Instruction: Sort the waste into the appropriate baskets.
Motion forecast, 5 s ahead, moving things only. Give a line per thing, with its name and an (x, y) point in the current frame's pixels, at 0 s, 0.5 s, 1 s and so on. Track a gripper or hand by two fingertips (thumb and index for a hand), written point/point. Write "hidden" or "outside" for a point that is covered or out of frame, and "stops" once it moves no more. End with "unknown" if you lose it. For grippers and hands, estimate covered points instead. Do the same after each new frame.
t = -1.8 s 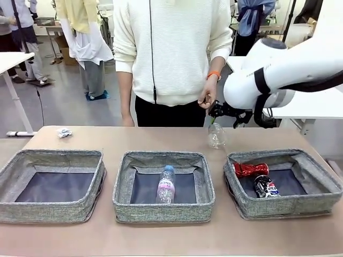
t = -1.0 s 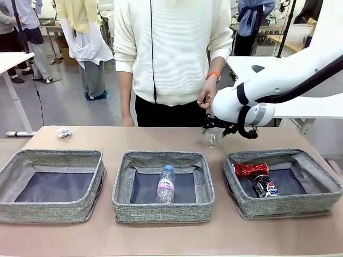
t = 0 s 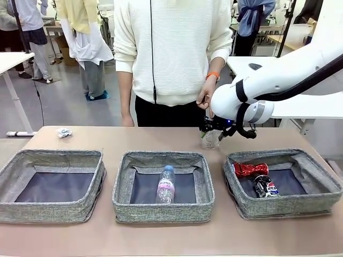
crushed clear plastic cup: (211, 137) (210, 137) (215, 139) (232, 125) (242, 112) (218, 101) (177, 74) (174, 62) (171, 50) (170, 39) (171, 37)
hand on the left: (133, 127)/(130, 135) (133, 127)/(130, 135) (133, 127)/(130, 135) (132, 128)/(129, 136) (127, 128)/(124, 136) (122, 128)/(119, 135) (122, 128)/(119, 135) (125, 128)/(122, 136) (128, 128)/(126, 136) (131, 128)/(128, 136) (131, 129)/(128, 136)
hand on the right: (197, 103)/(211, 117) (197, 103)/(211, 117) (196, 102)/(210, 116) (198, 112)/(204, 120) (194, 125)/(196, 131) (189, 128)/(192, 135) (187, 127)/(190, 134) (189, 127)/(192, 135) (191, 128)/(194, 135) (193, 128)/(196, 136) (194, 129)/(196, 136)
robot's right gripper: (214, 137)/(209, 136) (215, 136)/(207, 134) (211, 137)/(211, 136) (230, 128)/(229, 128) (239, 100)/(239, 100) (220, 101)/(220, 100) (174, 72)/(173, 72) (176, 27)/(175, 27) (171, 30)/(170, 30) (166, 46)/(165, 46) (167, 40)/(166, 40)

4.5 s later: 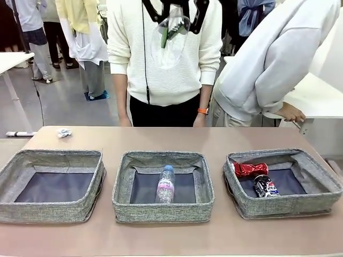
crushed clear plastic cup: (170, 39) (171, 37) (171, 35) (171, 34) (171, 34) (171, 34) (171, 34) (171, 34) (166, 81) (159, 140) (156, 158)
hand on the right: (193, 128)/(196, 136) (194, 129)/(196, 136) (194, 129)/(197, 136) (193, 129)/(196, 136) (189, 126)/(192, 131) (181, 116)/(184, 120) (160, 104)/(165, 115) (155, 108)/(163, 124) (155, 109)/(164, 127) (156, 110)/(164, 127) outside
robot's right gripper: (166, 46)/(165, 46) (167, 40)/(166, 40) (167, 40)/(166, 40) (167, 40)/(166, 40) (167, 40)/(166, 40) (167, 40)/(166, 40) (167, 40)/(166, 40) (167, 40)/(166, 40) (158, 63)/(157, 63) (152, 164)/(151, 164) (163, 152)/(142, 152)

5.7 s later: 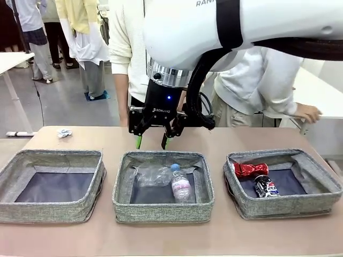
hand on the left: (132, 128)/(129, 136) (131, 129)/(129, 136) (129, 129)/(125, 137) (124, 129)/(121, 137) (125, 129)/(122, 137) (131, 129)/(128, 136) (136, 128)/(133, 134) (121, 121)/(113, 125) (99, 112)/(82, 116) (95, 115)/(76, 119) (95, 115)/(77, 119)
hand on the right: outside outside (172, 113)/(176, 120) (191, 129)/(194, 137) (190, 129)/(193, 137) (194, 131)/(197, 137) (199, 131)/(201, 138) stops
robot's left gripper: outside outside outside outside outside outside outside outside outside outside (4, 81)/(3, 111)
robot's right gripper: (166, 145)/(135, 143) (154, 142)/(121, 132) (197, 113)/(186, 76) (260, 115)/(261, 80) (276, 105)/(286, 71) (272, 110)/(278, 77) stops

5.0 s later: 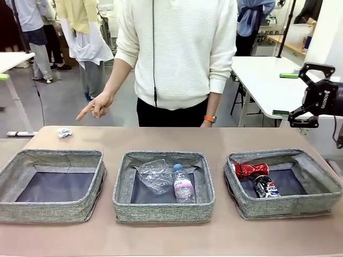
crumpled white paper: (64, 133) (64, 133) (64, 133) (64, 133) (64, 133) (64, 133) (64, 133) (63, 133) (62, 133) (51, 130) (23, 124)
hand on the left: (95, 115)/(77, 119) (96, 115)/(77, 120) (97, 115)/(78, 120) (97, 114)/(78, 119) (97, 114)/(78, 119) (97, 114)/(79, 119) (98, 115)/(79, 119) (98, 115)/(80, 120) (98, 114)/(80, 120) (105, 117)/(90, 123) (122, 124)/(114, 131)
hand on the right: (200, 132)/(203, 139) (199, 131)/(202, 138) (198, 131)/(201, 138) (198, 131)/(201, 138) (198, 131)/(201, 138) (197, 130)/(200, 137) (198, 131)/(200, 138) (198, 131)/(200, 138) (198, 130)/(200, 137) (195, 130)/(198, 137) (191, 128)/(194, 136)
robot's left gripper: (4, 81)/(3, 111) (22, 81)/(16, 106) (22, 81)/(16, 106) (36, 90)/(23, 111) (51, 109)/(32, 121) (63, 123)/(43, 131) (70, 128)/(51, 136) (65, 131)/(61, 133) (65, 131)/(61, 133) (62, 129)/(60, 130) (36, 108)/(33, 110)

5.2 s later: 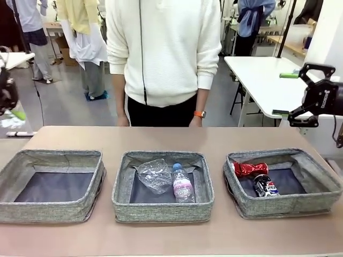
crumpled white paper: (12, 122) (12, 126) (53, 95) (130, 51) (144, 37) (149, 31) stops
hand on the left: (129, 127)/(124, 134) (123, 128)/(120, 135) (124, 128)/(121, 135) (128, 128)/(124, 135) (138, 127)/(134, 135) (143, 127)/(139, 134) (143, 127)/(140, 134) (144, 123)/(143, 129) (135, 116)/(130, 123) (107, 117)/(85, 127) (103, 117)/(79, 128)
hand on the right: (189, 128)/(192, 135) (185, 127)/(189, 134) (186, 128)/(189, 135) (189, 128)/(192, 135) (198, 128)/(201, 136) (202, 128)/(205, 136) (203, 128)/(206, 136) (203, 128)/(206, 136) (203, 128)/(206, 136) (202, 127)/(205, 135) (201, 127)/(204, 134)
robot's left gripper: (25, 116)/(22, 118) (23, 123)/(19, 124) (59, 90)/(56, 92) (139, 53)/(134, 54) (162, 36)/(157, 37) stops

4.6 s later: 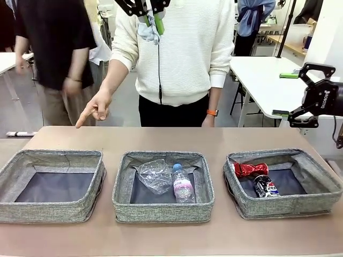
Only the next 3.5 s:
crumpled white paper: (149, 31) (148, 31) (84, 83) (47, 161) (55, 157) (82, 176) (78, 178) (75, 180)
hand on the left: (102, 117)/(77, 127) (103, 117)/(79, 128) (104, 118)/(81, 128) (104, 118)/(81, 129) (105, 118)/(83, 130) (106, 119)/(84, 131) (117, 120)/(105, 128) (128, 121)/(127, 125)
hand on the right: (202, 127)/(205, 134) (200, 127)/(204, 134) (200, 127)/(204, 135) (201, 127)/(204, 135) (201, 127)/(204, 135) (202, 127)/(205, 135) (195, 128)/(199, 135) (189, 128)/(193, 135)
robot's left gripper: (161, 34)/(156, 35) (160, 35)/(155, 35) (90, 89)/(87, 87) (54, 161)/(52, 160) (68, 159)/(56, 153) (77, 159)/(57, 153) (79, 158)/(58, 152) (86, 122)/(57, 122)

